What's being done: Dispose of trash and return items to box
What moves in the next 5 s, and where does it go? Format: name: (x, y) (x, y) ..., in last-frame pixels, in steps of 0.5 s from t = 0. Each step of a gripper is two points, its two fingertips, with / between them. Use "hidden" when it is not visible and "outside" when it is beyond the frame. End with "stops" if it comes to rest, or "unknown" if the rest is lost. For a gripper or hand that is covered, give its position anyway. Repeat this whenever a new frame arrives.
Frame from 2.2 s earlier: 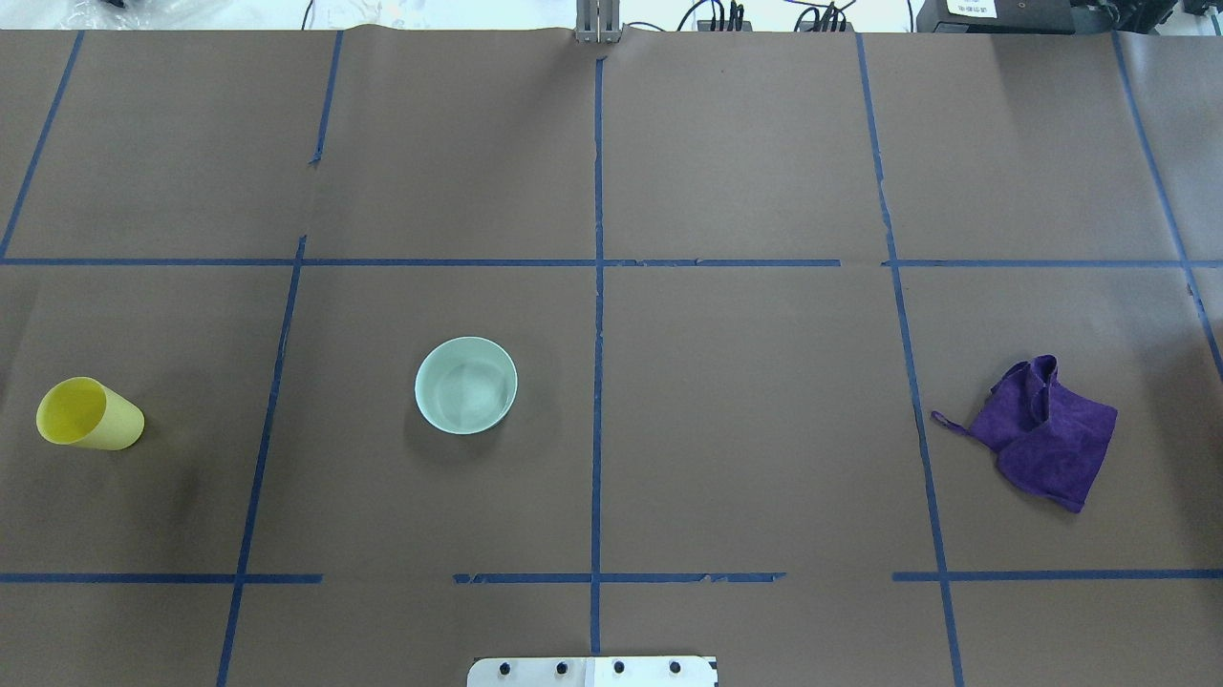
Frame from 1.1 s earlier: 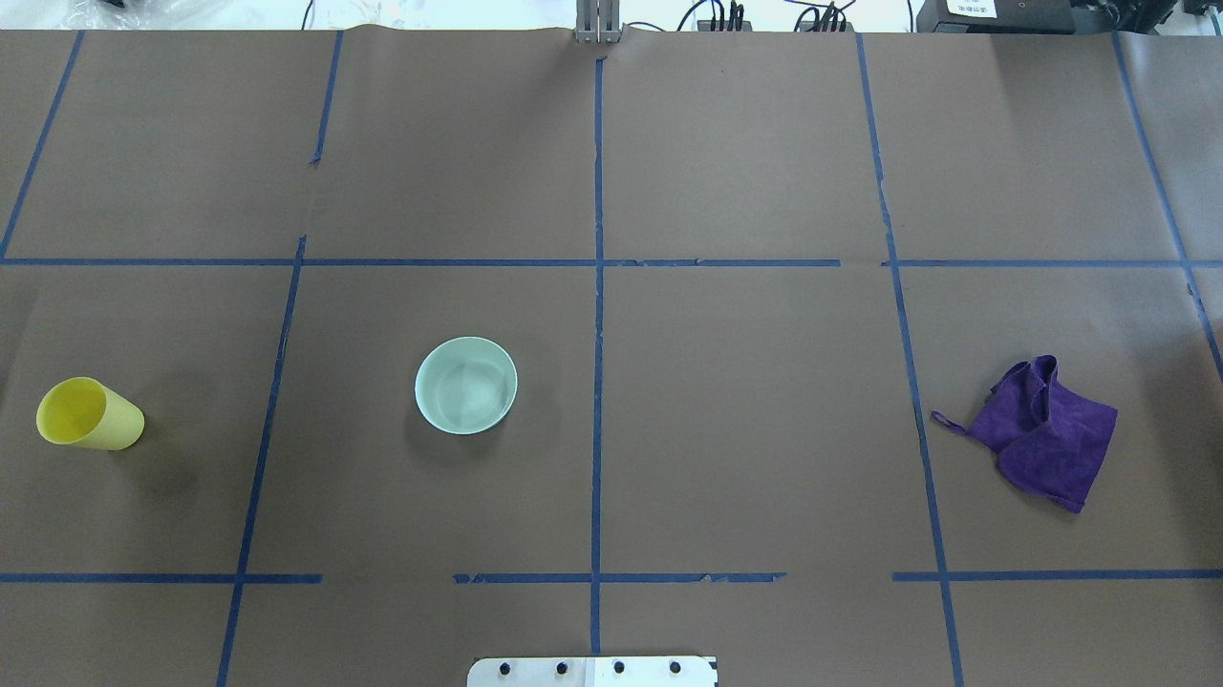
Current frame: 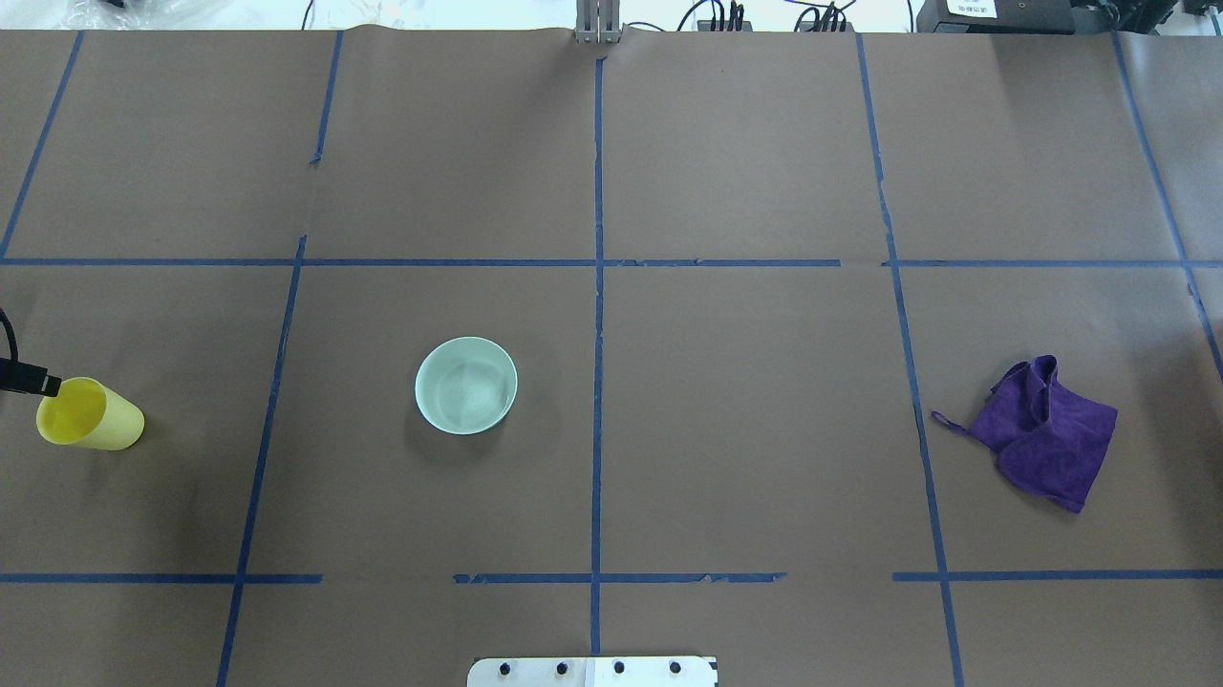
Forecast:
yellow plastic cup: (90, 414) (90, 414) (93, 411) (97, 408) (93, 398) (54, 353) hidden hidden hidden hidden hidden
robot's left gripper: outside/(55, 387) (13, 393)/(79, 403) (36, 407)/(92, 417) (70, 409)/(78, 410) (71, 399)/(74, 399) (21, 364)/(23, 364) outside outside outside outside outside
robot's right gripper: outside outside outside outside outside (1185, 275)/outside (1071, 332)/(1138, 337) (1019, 380)/(1086, 380) (1003, 418)/(1069, 414) (1016, 435)/(1057, 431) (1044, 437)/(1051, 436)

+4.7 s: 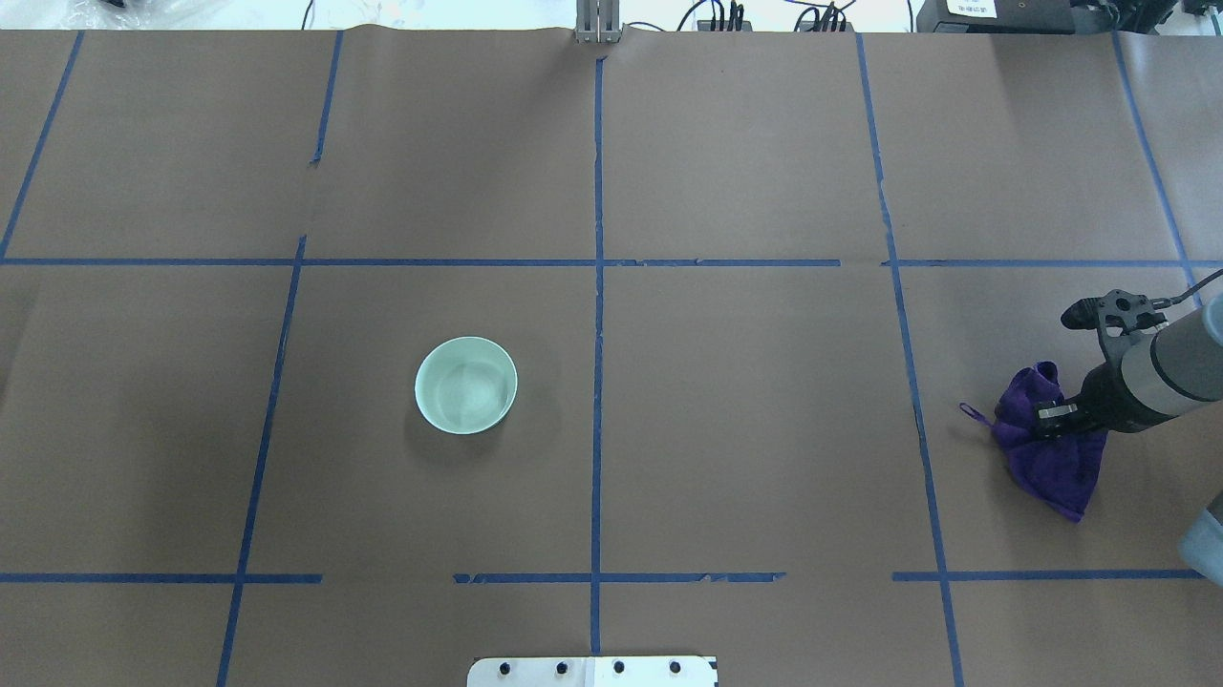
purple cloth: (1049, 439) (1061, 428) (1111, 376) (1160, 329) (1206, 288) (1215, 249) (1212, 237) hidden hidden hidden hidden
robot's left gripper: outside outside outside outside outside outside outside outside outside outside (16, 234)/(89, 233)
robot's right gripper: (1030, 437)/(1047, 435) (1052, 429)/(1059, 428) (1102, 380)/(1109, 380) (1159, 321)/(1166, 322) (1221, 279)/outside outside outside outside outside outside outside

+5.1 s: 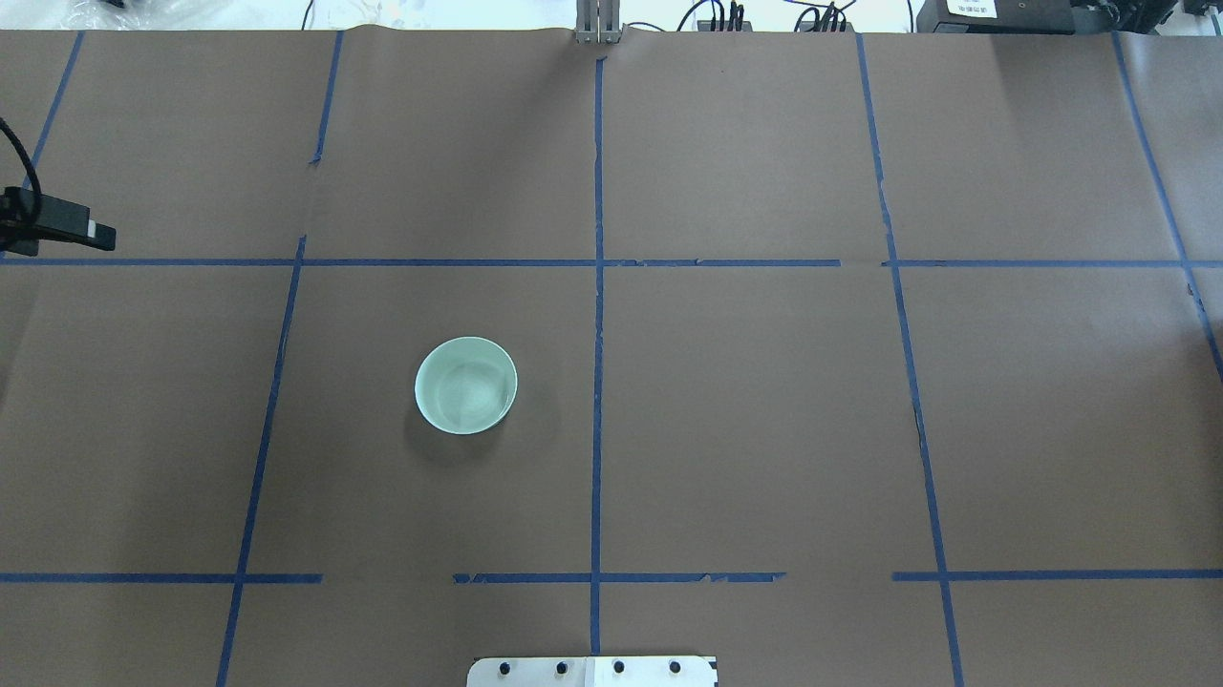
pale green bowl: (466, 385) (466, 385) (466, 385) (466, 385) (466, 385) (466, 385) (475, 387) (434, 322) (325, 276) (207, 234) (136, 208)
robot's left gripper: (35, 243)/(107, 239) (146, 292)/(214, 282) (272, 349)/(338, 332) (368, 388)/(438, 371) (387, 396)/(452, 380) (403, 400)/(446, 390) (431, 399)/(433, 399) (391, 340)/(393, 339) (301, 276)/(303, 276) (193, 234)/(195, 234) (15, 204)/(18, 205)

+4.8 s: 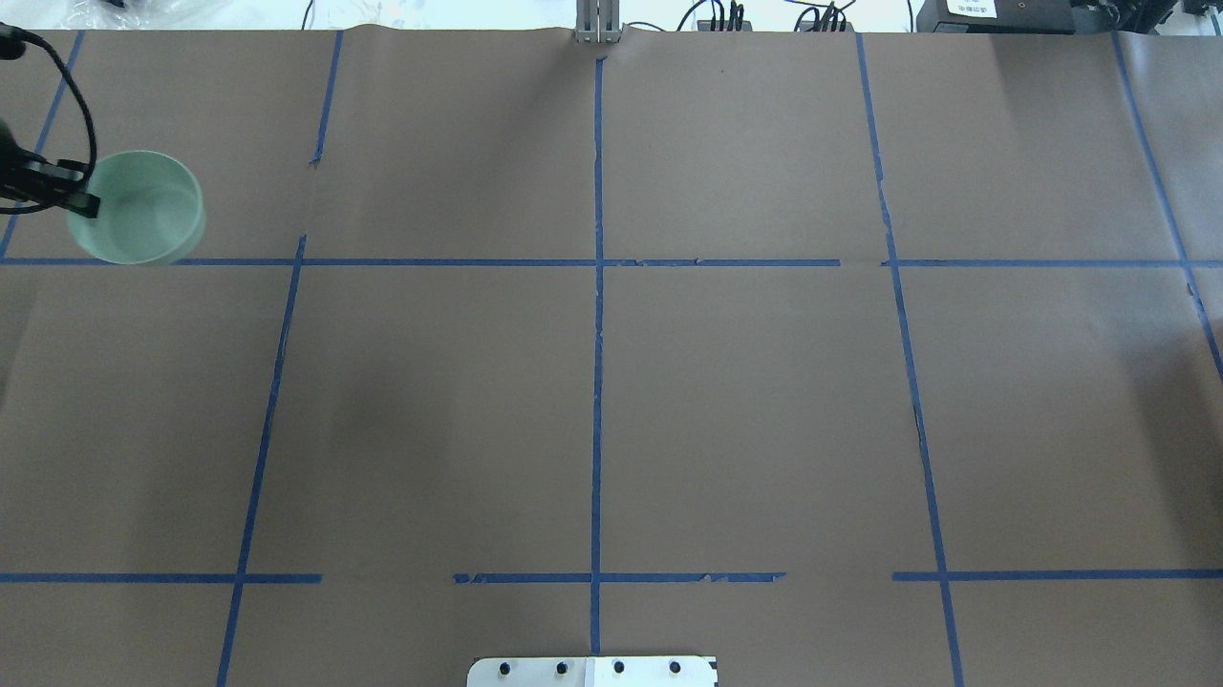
robot's left gripper: (93, 210)/(95, 210) outside outside outside outside outside outside outside outside stops

